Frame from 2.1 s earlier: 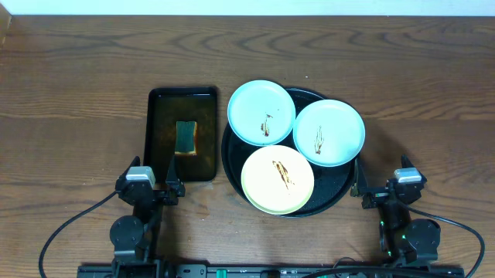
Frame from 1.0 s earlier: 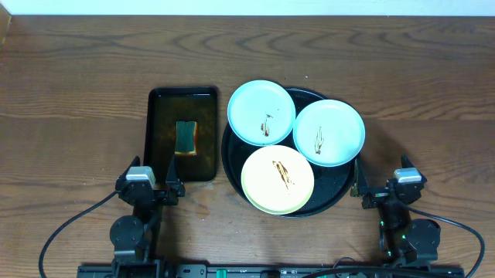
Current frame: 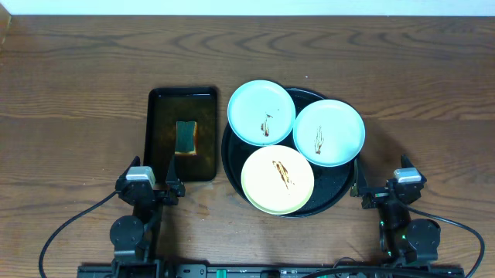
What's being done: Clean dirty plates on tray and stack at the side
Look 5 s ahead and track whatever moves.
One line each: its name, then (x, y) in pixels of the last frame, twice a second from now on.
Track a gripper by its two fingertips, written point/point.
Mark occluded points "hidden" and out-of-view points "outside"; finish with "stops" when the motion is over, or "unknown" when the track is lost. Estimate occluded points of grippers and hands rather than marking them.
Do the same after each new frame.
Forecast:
robot's left gripper: (139, 159)/(173, 158) (142, 164)/(175, 162) (137, 146)/(171, 141) (140, 137)/(174, 133) (154, 115)/(183, 112) (172, 135)/(195, 135) (176, 138)/(191, 138) (183, 140)/(185, 140) (182, 138)/(183, 138) (179, 134)/(181, 134) (179, 134)/(181, 134)
robot's right gripper: (357, 160)/(400, 156) (355, 162)/(396, 160) (357, 145)/(398, 146) (352, 134)/(392, 134) (353, 134)/(393, 135) (353, 135)/(393, 135) (353, 135)/(393, 136) (353, 135)/(394, 136) (371, 130)/(404, 135) (361, 131)/(376, 134) (360, 136)/(366, 137)

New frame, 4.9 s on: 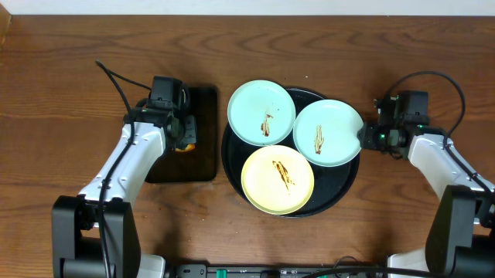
green and orange sponge: (184, 135) (184, 135) (184, 133) (176, 98) (176, 101) (184, 134) (206, 136) (255, 121) (315, 124) (330, 158) (319, 147)
robot's left gripper: (180, 134)/(181, 134) (179, 134)/(181, 134) (180, 132)/(181, 132) (171, 103)/(172, 103) (169, 103)/(171, 103) (179, 136)/(180, 136) (186, 139)/(187, 139) (252, 119)/(253, 119) (313, 124)/(314, 125) (327, 157)/(329, 157) (317, 143)/(318, 143)
robot's right gripper: (359, 134)/(369, 136) (360, 139)/(362, 140) (360, 140)/(360, 140) (360, 140)/(360, 140) (360, 140)/(360, 140) (360, 140)/(360, 140) (360, 142)/(360, 142) stops

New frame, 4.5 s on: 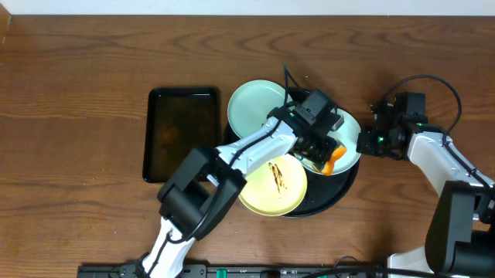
green and orange sponge: (330, 158) (319, 147) (308, 136) (287, 131) (263, 126) (258, 125) stops
light blue plate: (326, 141) (326, 141) (326, 142) (326, 142) (326, 142) (326, 140) (326, 137) (342, 126) (337, 126) (341, 122) (349, 116)
robot's left gripper: (327, 157)/(329, 157) (317, 143)/(318, 143) (305, 129)/(307, 130) (284, 126)/(286, 127) (255, 121)/(257, 121) stops
robot's right gripper: (360, 143)/(360, 143) (360, 144)/(360, 144) (360, 146)/(360, 146) (356, 146)/(365, 148) (354, 138)/(365, 141) (357, 139)/(360, 140) (358, 138)/(358, 138) (383, 125)/(383, 125) (364, 120)/(364, 120) (370, 116)/(370, 116) (379, 114)/(379, 114)

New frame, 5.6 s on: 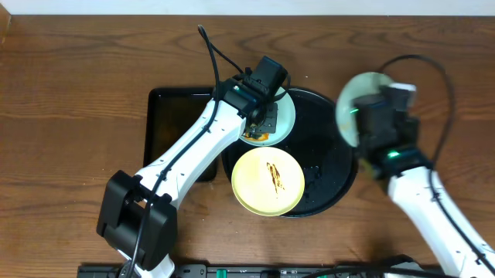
green and orange sponge: (258, 126) (258, 126) (258, 126) (258, 126) (257, 126) (256, 128) (262, 133) (291, 149) (309, 169) (310, 175) (307, 178)
light blue plate: (368, 110) (417, 127) (417, 138) (412, 137) stops
yellow plate: (268, 181) (268, 181) (268, 181) (268, 181) (269, 182) (277, 180) (289, 176) (297, 173) stops
robot's left gripper: (254, 121)/(257, 122) (254, 121)/(257, 122) (254, 121)/(257, 122) (254, 122)/(257, 122) (253, 122)/(257, 122) (252, 123)/(256, 124) (256, 127)/(258, 128) (291, 150)/(293, 150) (307, 166)/(309, 167) (310, 171)/(312, 171) (312, 178)/(313, 178)
robot's right gripper: (408, 117)/(408, 117) (461, 150)/(461, 150) (423, 133)/(434, 142) (338, 159)/(344, 161) (299, 192)/(307, 192) (307, 196)/(308, 196) (325, 171)/(325, 171) (331, 176)/(331, 176) stops

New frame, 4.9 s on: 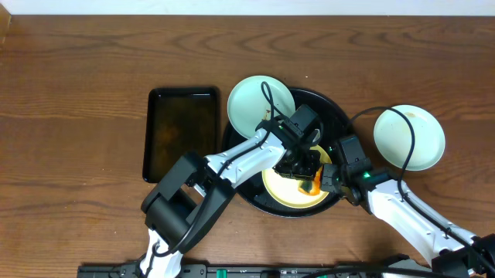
green and orange sponge: (310, 180) (296, 169) (281, 157) (261, 145) (213, 136) (181, 138) (188, 139) (183, 143) stops
yellow plate: (297, 174) (297, 174) (297, 174) (299, 174) (299, 174) (299, 174) (299, 174) (299, 174) (299, 174) (306, 162) (323, 137)
robot's left gripper: (311, 177)/(313, 178) (297, 167)/(298, 167) (280, 156)/(281, 156) (256, 139)/(258, 140) (197, 120)/(198, 120) (177, 136)/(178, 136) (184, 138)/(185, 137) (173, 141)/(174, 141) (179, 142)/(180, 142) stops
robot's right gripper: (331, 177)/(331, 177) (332, 178)/(332, 178) (332, 178)/(332, 178) (332, 178)/(333, 179) (332, 178)/(333, 179) (333, 178)/(333, 178) (333, 178)/(333, 178) (332, 178)/(333, 178) (332, 179)/(333, 179) (337, 152)/(337, 152) (364, 119)/(364, 119)

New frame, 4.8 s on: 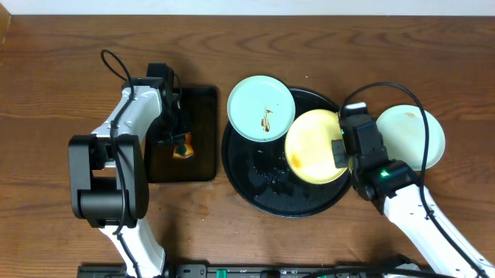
green and orange sponge: (183, 145) (183, 145) (183, 145) (183, 145) (183, 145) (183, 145) (183, 145) (183, 145) (183, 145) (183, 145) (184, 128)
yellow plate: (319, 147) (327, 121) (355, 126) (382, 131) (410, 136) stops
light blue plate: (261, 108) (261, 108) (261, 108) (261, 108) (261, 108) (261, 108) (262, 113) (262, 118) (263, 124) (292, 147) (293, 149)
robot's left gripper: (180, 143)/(181, 142) (180, 142)/(181, 142) (180, 142)/(181, 142) (180, 142)/(181, 142) (180, 142)/(181, 142) (180, 142)/(181, 142) (180, 142)/(181, 142) (180, 142)/(181, 142) (180, 142)/(181, 142) (180, 142)/(181, 142) (184, 133)/(185, 133)
robot's right gripper: (352, 134)/(352, 134) (352, 105)/(352, 105) (369, 103)/(369, 103) (443, 117)/(443, 117) (445, 135)/(451, 140) (364, 108)/(377, 112) (298, 94)/(314, 93) (291, 110)/(301, 110) (297, 122)/(297, 122) (326, 146)/(326, 146) (327, 151)/(327, 151)

